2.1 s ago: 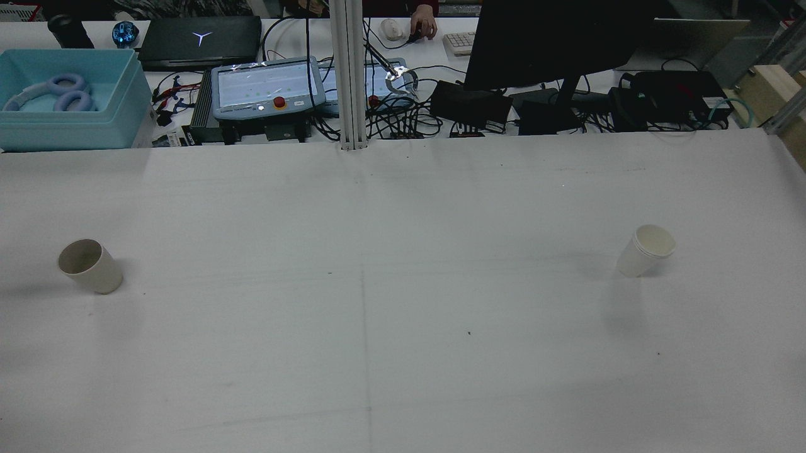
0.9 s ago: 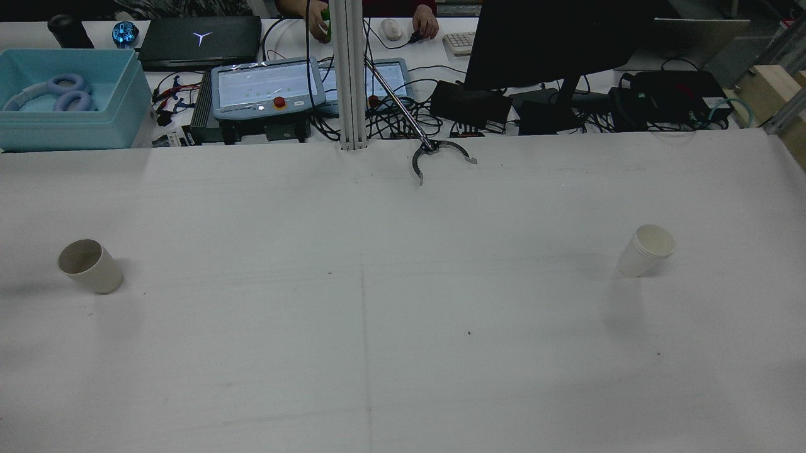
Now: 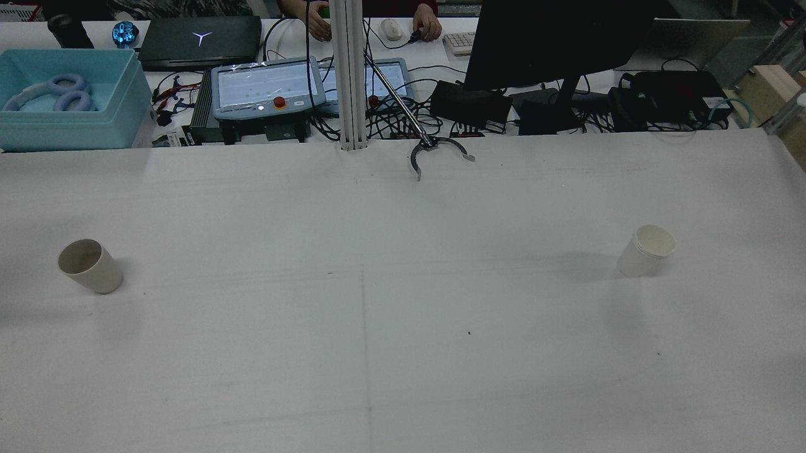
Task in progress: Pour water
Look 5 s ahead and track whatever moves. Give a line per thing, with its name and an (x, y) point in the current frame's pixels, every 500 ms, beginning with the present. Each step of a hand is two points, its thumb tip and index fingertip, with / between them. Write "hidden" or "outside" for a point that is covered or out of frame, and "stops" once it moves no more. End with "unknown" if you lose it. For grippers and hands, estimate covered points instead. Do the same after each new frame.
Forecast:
left robot hand: outside outside outside outside (16, 290)/(17, 196) (49, 293)/(51, 205) (81, 297)/(85, 215) (89, 293)/(92, 211) stops

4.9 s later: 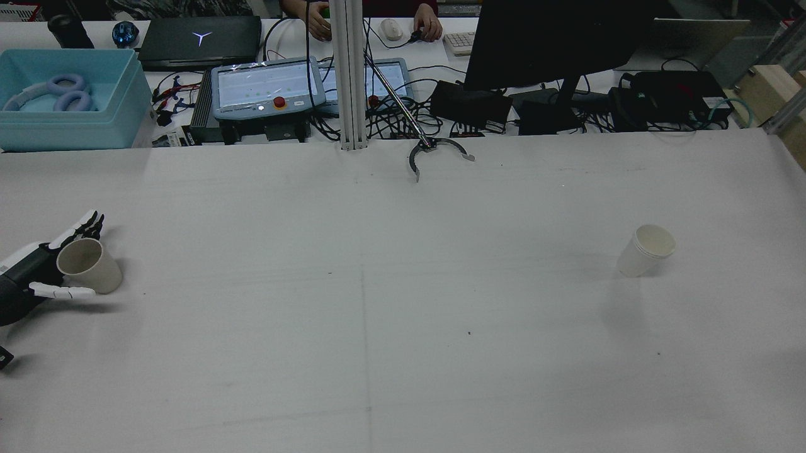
beige paper cup: (91, 267) (91, 267) (91, 267) (91, 267) (84, 271) (84, 271) (84, 269) (81, 271) (80, 265) (79, 257) (68, 237)
left robot hand: (94, 292)/(97, 211) (96, 291)/(99, 211) (94, 291)/(106, 222) (93, 291)/(113, 234) (92, 291)/(116, 242) (93, 290)/(117, 242) (97, 285)/(117, 244) (96, 283)/(111, 249) (96, 278)/(115, 246) (96, 271)/(118, 239) (84, 249)/(109, 216)

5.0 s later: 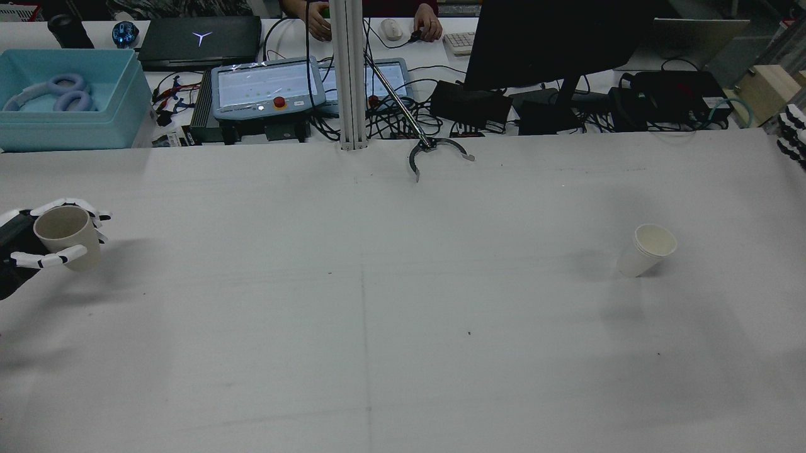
right robot hand: (804, 138)/(787, 106) (758, 148)/(727, 131) (738, 152)/(701, 138) (737, 158)/(728, 120) (754, 164)/(765, 108) (767, 172)/(780, 111) (745, 174)/(751, 116) (704, 206)/(700, 149) (687, 232)/(679, 180) (670, 251)/(661, 196) (654, 260)/(645, 205)

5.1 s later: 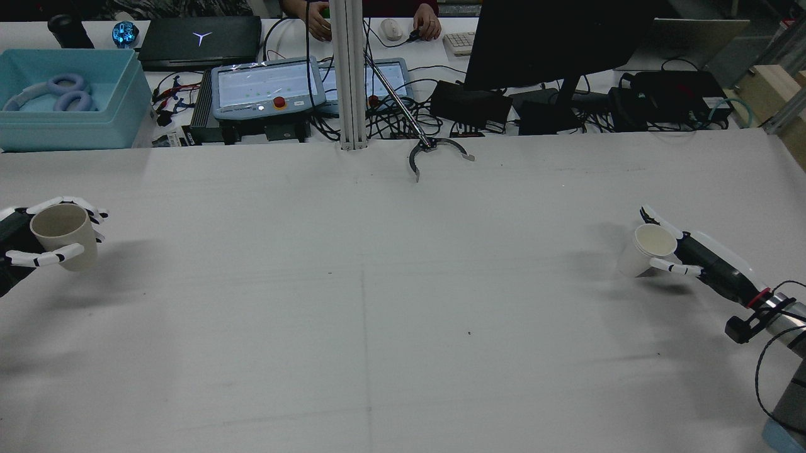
beige paper cup: (64, 237) (66, 237) (65, 237) (63, 238) (62, 238) (69, 233) (106, 209) (132, 199) (203, 194) (273, 190) (341, 186)
white paper cup: (646, 250) (646, 250) (646, 251) (644, 252) (645, 251) (659, 231) (676, 123) (654, 90) (595, 85) (536, 80) (478, 76)
left robot hand: (82, 248)/(107, 214) (84, 248)/(109, 214) (82, 249)/(106, 216) (80, 249)/(104, 217) (78, 250)/(104, 217) (84, 246)/(109, 213) (119, 223)/(144, 190) (146, 212)/(171, 178) (217, 210)/(240, 175) (289, 207)/(309, 171) (357, 204)/(376, 167)
right robot hand: (651, 262)/(642, 206) (645, 266)/(635, 209) (642, 267)/(629, 213) (638, 271)/(623, 220) (634, 268)/(620, 230) (644, 239)/(634, 212) (656, 133)/(641, 117) (631, 101)/(620, 77) (572, 104)/(566, 66) (512, 107)/(512, 54) (453, 110)/(459, 43)

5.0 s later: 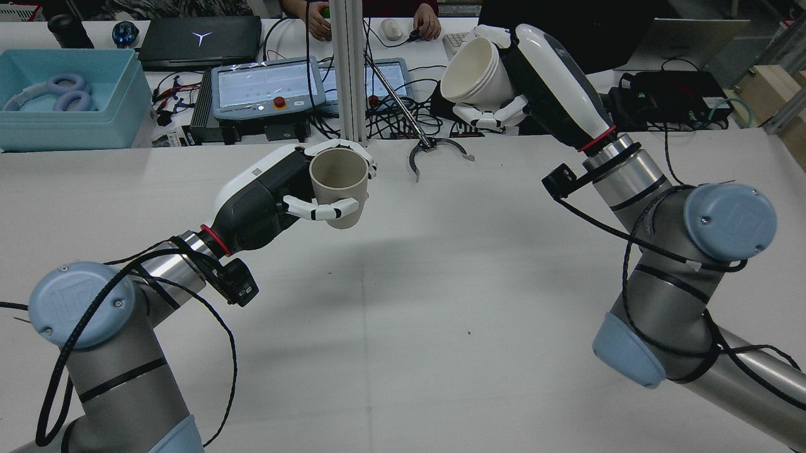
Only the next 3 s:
beige paper cup: (340, 186) (354, 185) (361, 181) (318, 168) (205, 173) (106, 215) (7, 256)
white paper cup: (480, 76) (440, 81) (414, 85) (461, 79) (577, 71) (657, 110) (738, 149)
left robot hand: (356, 204)/(375, 167) (370, 202)/(389, 165) (378, 199)/(396, 160) (336, 183)/(355, 147) (218, 185)/(239, 151) (114, 227)/(133, 189) (9, 270)/(26, 227)
right robot hand: (455, 109)/(461, 43) (416, 116)/(418, 40) (391, 122)/(390, 38) (438, 112)/(434, 34) (554, 78)/(544, 35) (654, 89)/(643, 52) (755, 100)/(741, 69)

